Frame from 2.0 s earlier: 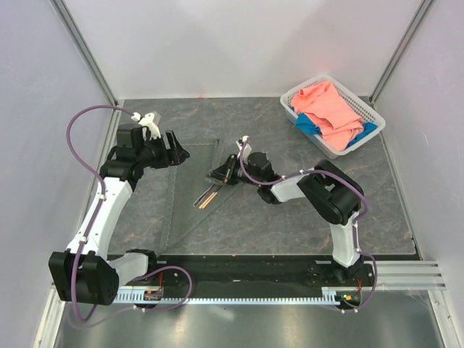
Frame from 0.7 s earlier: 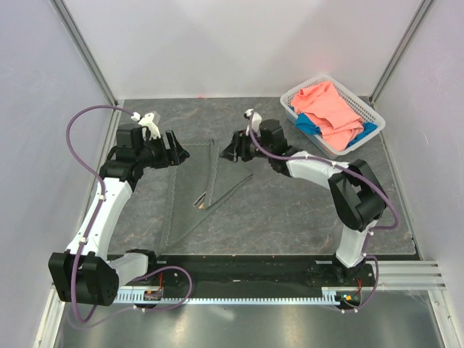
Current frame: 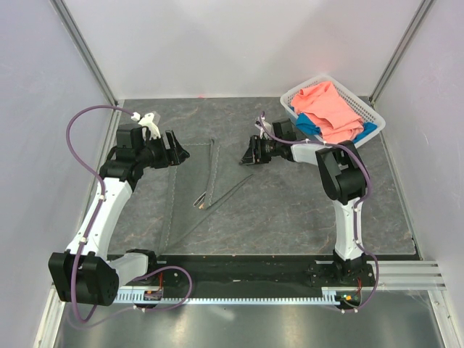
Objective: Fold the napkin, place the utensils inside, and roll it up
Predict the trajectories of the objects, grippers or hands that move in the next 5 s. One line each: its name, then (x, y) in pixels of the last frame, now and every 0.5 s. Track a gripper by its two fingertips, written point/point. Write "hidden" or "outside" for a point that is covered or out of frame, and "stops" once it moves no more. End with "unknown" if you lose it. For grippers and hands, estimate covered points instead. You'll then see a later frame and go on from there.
grey cloth napkin: (199, 183) (201, 184) (208, 184) (244, 183) (258, 182) stops
metal utensils: (210, 189) (211, 190) (217, 191) (250, 190) (262, 189) stops
wooden utensils: (216, 192) (217, 193) (222, 195) (254, 194) (265, 194) stops
robot's left gripper: (172, 157)/(188, 154) (172, 157)/(188, 154) (172, 157)/(189, 154) (186, 163)/(202, 161) (183, 199)/(193, 192) (187, 217)/(195, 206) (183, 223)/(189, 211) (185, 222)/(191, 210) (188, 220)/(191, 213) (189, 219)/(189, 217) (193, 211)/(193, 211)
robot's right gripper: (240, 164)/(246, 164) (240, 168)/(242, 168) (257, 172)/(257, 172) (299, 182)/(299, 182) (306, 170)/(319, 177) (303, 166)/(315, 172) (299, 168)/(312, 173) stops

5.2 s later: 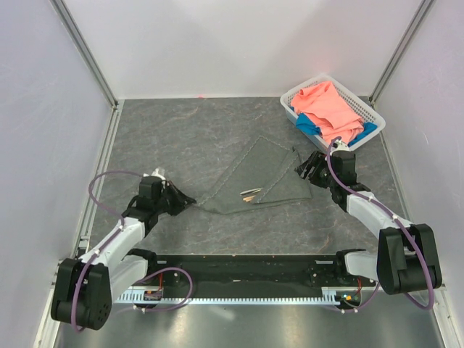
grey cloth napkin: (260, 181) (267, 177) (271, 175) (272, 175) (274, 175) (276, 175) (276, 175) (275, 175) stops
robot's left gripper: (195, 200)/(195, 200) (228, 171)/(228, 171) (265, 168)/(265, 168) (283, 172)/(283, 172) (291, 175)/(291, 175) (298, 180)/(298, 180) (300, 182)/(300, 182) (298, 181)/(309, 182) (267, 172)/(278, 172) (246, 171)/(257, 168) (236, 176)/(247, 173)
robot's right gripper: (296, 169)/(308, 174) (296, 169)/(309, 174) (297, 168)/(310, 173) (298, 168)/(311, 173) (301, 168)/(314, 174) (301, 168)/(314, 174) (301, 167)/(314, 173) (305, 168)/(319, 175) (303, 177)/(318, 184) (303, 185)/(314, 190) (302, 190)/(302, 190)

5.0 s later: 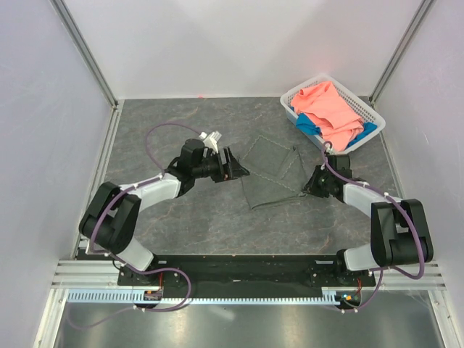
grey cloth napkin: (272, 174) (258, 172) (254, 171) (255, 171) (255, 171) (255, 171) (253, 171) (252, 172) stops
robot's left gripper: (237, 176)/(248, 172) (210, 192)/(222, 187) (214, 200)/(221, 194) (221, 198)/(227, 193) (225, 196)/(227, 195) (229, 193)/(229, 193) (225, 193)/(225, 193) (222, 195)/(222, 195) (219, 196)/(219, 196) stops
robot's right gripper: (303, 190)/(303, 190) (278, 196)/(278, 196) (278, 196)/(278, 196) (277, 195)/(277, 195) (277, 195)/(277, 195) (274, 185)/(288, 186) (238, 202)/(253, 190) (225, 208)/(237, 193) (229, 204)/(240, 190) (235, 200)/(242, 191) (238, 199)/(240, 195)

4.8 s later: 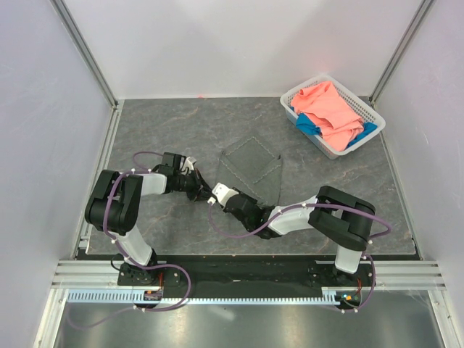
grey cloth napkin: (249, 172) (249, 174) (251, 178) (251, 181) (252, 182) (252, 182) (253, 181) (253, 180) stops
robot's left gripper: (218, 196)/(218, 196) (207, 197)/(217, 188) (195, 188)/(206, 183) (207, 186)/(220, 188) (219, 192)/(230, 198) (220, 192)/(232, 198) (221, 193)/(230, 196) (227, 192)/(227, 192) (226, 192)/(226, 192) (225, 193)/(225, 193) (222, 193)/(222, 193)
robot's right gripper: (237, 200)/(241, 194) (238, 198)/(238, 198) (236, 198)/(236, 198) (236, 206)/(236, 206) (237, 205)/(237, 205) (238, 203)/(238, 203) (238, 203)/(238, 203) (237, 196)/(242, 197) (252, 196)/(264, 187) (251, 210)/(263, 195) (261, 216)/(264, 212)

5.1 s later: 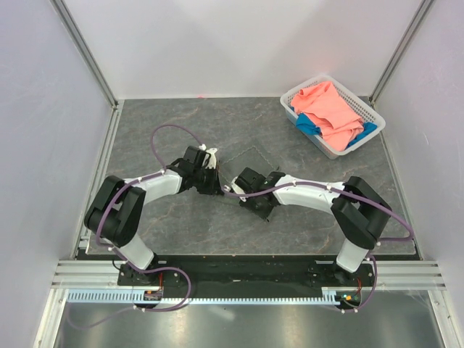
robot's left gripper: (222, 193)/(222, 193) (220, 193)/(220, 193) (220, 193)/(220, 193) (220, 193)/(220, 193) (220, 193)/(220, 193) (220, 193)/(220, 193) (221, 193)/(221, 193) (221, 194)/(221, 194) (221, 193)/(221, 193) (212, 190)/(223, 190) (199, 194)/(213, 192)
robot's right gripper: (261, 217)/(263, 214) (260, 217)/(260, 217) (256, 205)/(264, 198) (247, 225)/(254, 217) (255, 218)/(264, 210) (259, 216)/(268, 209) (240, 194)/(244, 188) (233, 200)/(235, 198) stops

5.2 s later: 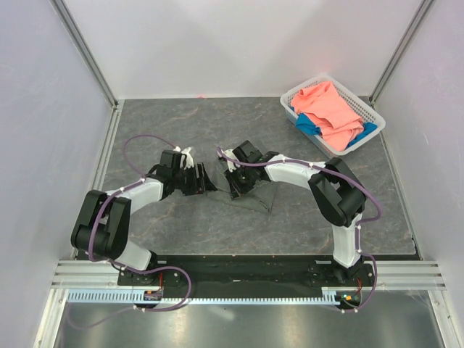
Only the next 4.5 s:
robot's left gripper: (203, 191)/(215, 188) (209, 186)/(219, 184) (208, 186)/(220, 184) (207, 190)/(218, 188) (209, 187)/(219, 186) (214, 185)/(218, 184) (218, 183)/(219, 182) stops
robot's right gripper: (233, 198)/(234, 196) (232, 197)/(234, 196) (236, 194)/(236, 194) (237, 192)/(237, 192) (237, 192)/(237, 192) (235, 192)/(238, 191) (244, 193)/(249, 190) (261, 203)/(264, 201) (269, 205)/(272, 204) (262, 202)/(272, 196)

